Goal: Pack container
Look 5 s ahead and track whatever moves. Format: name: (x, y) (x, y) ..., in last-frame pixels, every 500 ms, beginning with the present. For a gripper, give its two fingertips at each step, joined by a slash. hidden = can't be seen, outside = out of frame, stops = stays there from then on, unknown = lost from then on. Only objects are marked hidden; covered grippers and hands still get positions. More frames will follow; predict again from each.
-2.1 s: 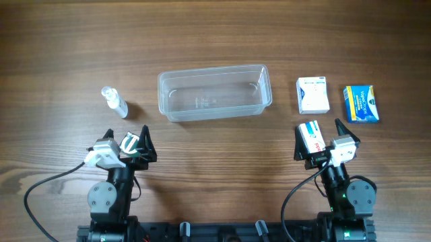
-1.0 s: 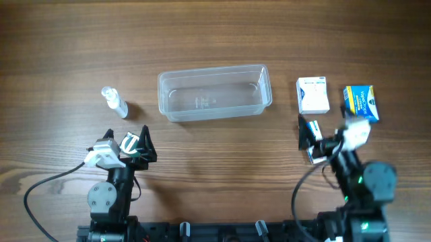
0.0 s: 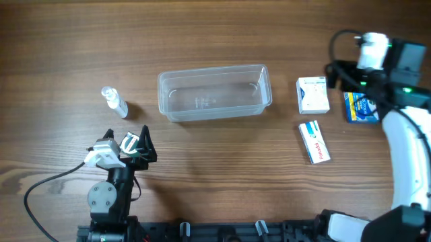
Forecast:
blue and yellow VapoDrops box: (361, 104) (361, 104) (361, 104) (361, 104) (362, 104) (364, 101) (370, 78) (331, 48) (297, 55) (275, 68) (253, 81)
robot's right gripper: (328, 68)/(362, 70) (352, 86)/(384, 95) (351, 94)/(383, 99) (351, 98)/(383, 102) (346, 103)/(374, 108) (348, 102)/(370, 110) (360, 73)/(383, 82) (316, 45)/(338, 48) (243, 63)/(267, 60) (239, 80)/(264, 79) (240, 83)/(264, 83)

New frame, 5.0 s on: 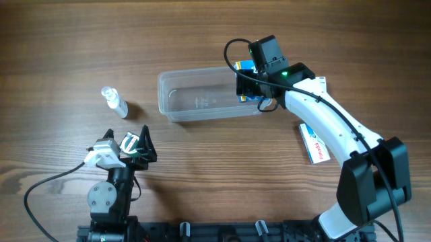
blue and yellow VapoDrops box: (253, 81) (252, 79) (243, 95) stops
robot's right gripper: (240, 83)/(264, 83) (238, 81)/(264, 81) (238, 80)/(264, 80) (269, 59)/(302, 61) (304, 74)/(336, 76) (295, 89)/(326, 90) (305, 90)/(335, 95) (301, 90)/(330, 95) (302, 84)/(332, 88) (304, 84)/(334, 85) (298, 90)/(328, 90)

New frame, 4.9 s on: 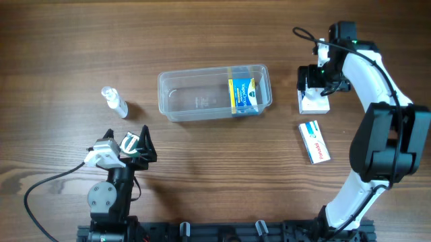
white medicine box: (313, 95) (313, 95) (312, 93) (308, 83) (284, 78) (253, 76) (250, 81) (248, 86) (246, 90) stops
robot's right gripper: (299, 87)/(329, 87) (298, 94)/(327, 94) (302, 99)/(321, 99) (300, 95)/(320, 96) (280, 70)/(298, 71) (239, 84)/(259, 81) (240, 83)/(263, 81) (237, 87)/(265, 85) (238, 89)/(265, 87) (253, 84)/(285, 82) (294, 106)/(327, 109)

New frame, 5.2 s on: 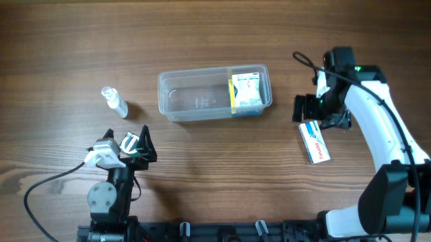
narrow Panadol box: (315, 142) (315, 142) (315, 142) (311, 141) (308, 140) (308, 138) (311, 120) (308, 84) (303, 65) stops
robot's right gripper: (295, 120)/(327, 124) (293, 128)/(325, 132) (297, 138)/(326, 142) (302, 138)/(319, 142) (296, 134)/(316, 138) (300, 135)/(313, 137) (304, 116)/(318, 117) (284, 63)/(301, 60) (288, 54)/(308, 53) (294, 55)/(321, 56) (301, 42)/(334, 47)

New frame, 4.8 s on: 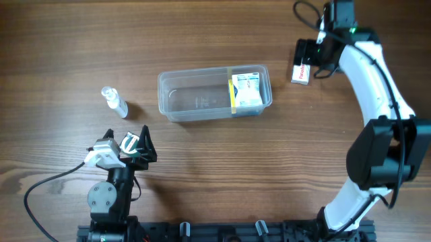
narrow Panadol box: (302, 64) (302, 64) (302, 64) (302, 64) (302, 64) (302, 64) (302, 64) (302, 64) (303, 64) (305, 65) (308, 42)
robot's right gripper: (297, 57)/(329, 62) (293, 48)/(323, 54) (290, 50)/(320, 56) (290, 59)/(318, 66) (291, 62)/(320, 68) (290, 66)/(319, 69) (289, 65)/(318, 68) (289, 66)/(315, 69) (295, 68)/(310, 70) (299, 68)/(310, 70) (298, 45)/(312, 45)

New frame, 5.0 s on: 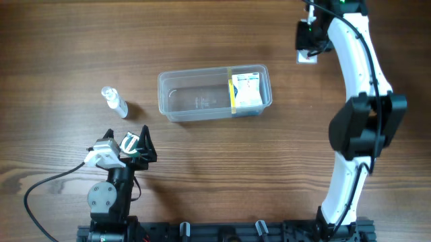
narrow Panadol box: (308, 42) (251, 41) (210, 65) (205, 78) (203, 92) (203, 102) stops
robot's right gripper: (298, 45)/(312, 45) (235, 43)/(250, 37) (193, 70)/(205, 58) (194, 76)/(203, 63) (192, 82)/(198, 67) (195, 85)/(198, 69) (191, 98)/(205, 73) (186, 95)/(195, 91) (194, 90)/(195, 90) (191, 98)/(191, 98) (192, 94)/(192, 94)

